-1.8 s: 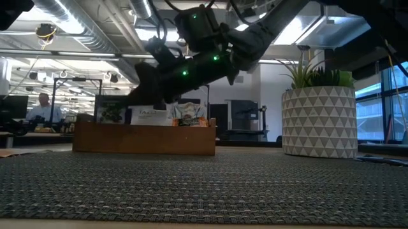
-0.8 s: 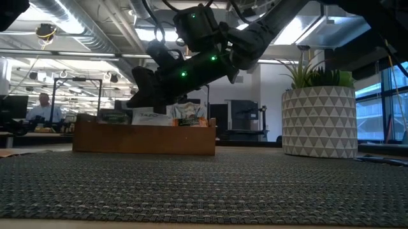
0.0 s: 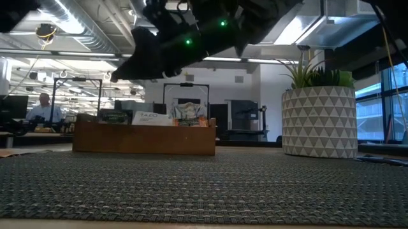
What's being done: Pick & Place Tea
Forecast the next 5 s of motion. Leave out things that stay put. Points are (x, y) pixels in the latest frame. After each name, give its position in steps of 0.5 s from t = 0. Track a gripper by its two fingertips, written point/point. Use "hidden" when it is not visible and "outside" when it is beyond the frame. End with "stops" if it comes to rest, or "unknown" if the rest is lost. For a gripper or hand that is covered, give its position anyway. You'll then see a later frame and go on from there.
white Tazo tea packet: (13, 153) (13, 153) (12, 153) (11, 153) hidden hidden hidden hidden hidden (40, 139) (49, 104)
gray woven placemat: (204, 181) (204, 181) (204, 181) (203, 177) (196, 157) (198, 155) (202, 158) (204, 161) (204, 162) (205, 170) (205, 179)
robot's left gripper: (33, 4)/outside (1, 111)/(1, 111) outside outside outside outside outside outside outside outside outside
robot's right gripper: (115, 77)/(123, 78) (120, 96)/(126, 95) (117, 92)/(125, 92) (93, 61)/(101, 75) (69, 31)/(93, 69) (45, 60)/(73, 90) (22, 109)/(58, 133) (23, 115)/(58, 141) (19, 118)/(51, 143) (44, 132)/(49, 136) (46, 110)/(47, 110)

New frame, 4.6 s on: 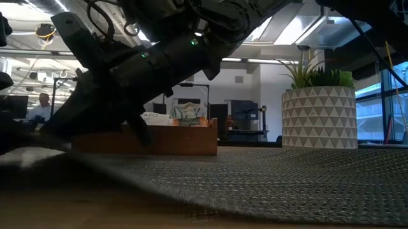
white Tazo tea packet: (40, 139) (52, 95) (126, 98) (150, 103) (150, 119) (150, 122) (150, 126) stops
gray woven placemat: (205, 172) (205, 181) stops
robot's right gripper: (46, 134)/(48, 135) (57, 87)/(57, 87) (143, 72)/(143, 72) (162, 82)/(162, 82) (166, 101)/(166, 101) (161, 102)/(161, 103) (164, 95)/(169, 95) (137, 67)/(142, 71) (130, 58)/(135, 64) (125, 49)/(131, 57) (119, 37)/(126, 47)

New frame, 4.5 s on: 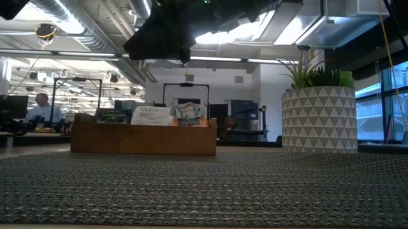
gray woven placemat: (205, 183) (205, 183) (205, 183) (205, 183) (205, 183) (205, 183) (205, 183) (205, 183) (205, 183) (207, 182) (213, 179)
robot's right gripper: (125, 49)/(131, 57) (119, 37)/(126, 47) (113, 22)/(120, 34) outside/(104, 4) outside outside/(36, 72) outside/(45, 84) (1, 18)/(50, 61) (5, 25)/(51, 59) (14, 47)/(57, 75) (29, 107)/(67, 134)

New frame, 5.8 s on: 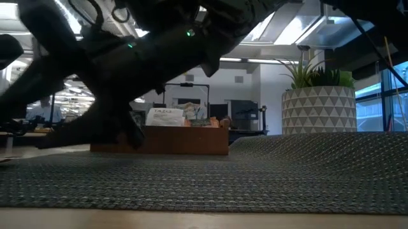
dark berry tea packet: (129, 130) (125, 129) (123, 129) (121, 129) (118, 129) (115, 129) stops
white Tazo tea packet: (164, 130) (159, 129) (158, 129) (157, 129) (155, 129) (152, 129) stops
orange peach tea packet: (2, 160) (3, 160) hidden hidden hidden hidden (167, 74) (187, 87) (192, 117) (191, 128) (191, 128)
gray woven placemat: (223, 175) (220, 177) (217, 179) (215, 180) (212, 181) (209, 182) stops
wooden tea box: (159, 137) (156, 137) (154, 137) (152, 137) (150, 137) (146, 136) stops
robot's right gripper: outside/(40, 146) outside/(17, 166) outside/(3, 166) outside (11, 84)/(12, 85) (123, 21)/(123, 21) (169, 49)/(169, 49) (197, 75)/(197, 75) (203, 98)/(203, 98) (199, 115)/(199, 115) (198, 114)/(199, 115)

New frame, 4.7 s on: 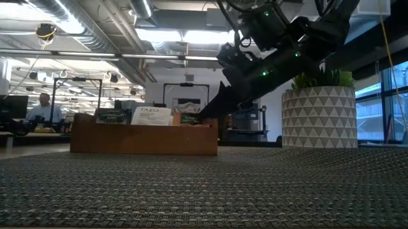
dark berry tea packet: hidden hidden hidden hidden hidden hidden hidden hidden hidden (373, 120) (266, 52)
robot's left gripper: outside outside (17, 15)/(16, 15) (52, 29)/(51, 28) (67, 26)/(67, 26) (68, 25)/(67, 24) (68, 25)/(67, 24) (68, 24)/(67, 23) (67, 24)/(67, 23) (72, 17)/(72, 16) (113, 17)/(113, 8)
robot's right gripper: (199, 117)/(199, 117) (194, 108)/(197, 109) (194, 87)/(198, 91) outside/(226, 13) (348, 17)/(336, 44) (389, 108)/(396, 110) (396, 158)/outside (401, 171)/outside outside (402, 118)/(402, 118) (259, 15)/(259, 15)

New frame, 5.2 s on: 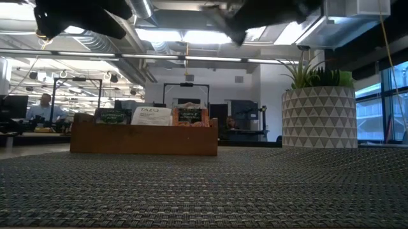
dark berry tea packet: (224, 24) (194, 43) (188, 38) (178, 40) (167, 39) (159, 34) (158, 14) (160, 16) (154, 24) (134, 40) (114, 80)
robot's left gripper: (123, 33)/(127, 16) (145, 38)/(154, 21) (156, 39)/(165, 21) (156, 37)/(165, 19) (161, 32)/(162, 29) (139, 33)/(139, 33) (148, 3)/(148, 2) (147, 6)/(147, 6) (86, 38)/(81, 27) (4, 51)/outside outside
robot's right gripper: (232, 27)/(232, 27) (200, 42)/(200, 42) (190, 44)/(190, 44) (184, 38)/(185, 38) (182, 34)/(183, 35) outside/(198, 8) outside/(185, 9) outside (179, 23)/(179, 23) (152, 39)/(152, 39) (120, 72)/(120, 72)

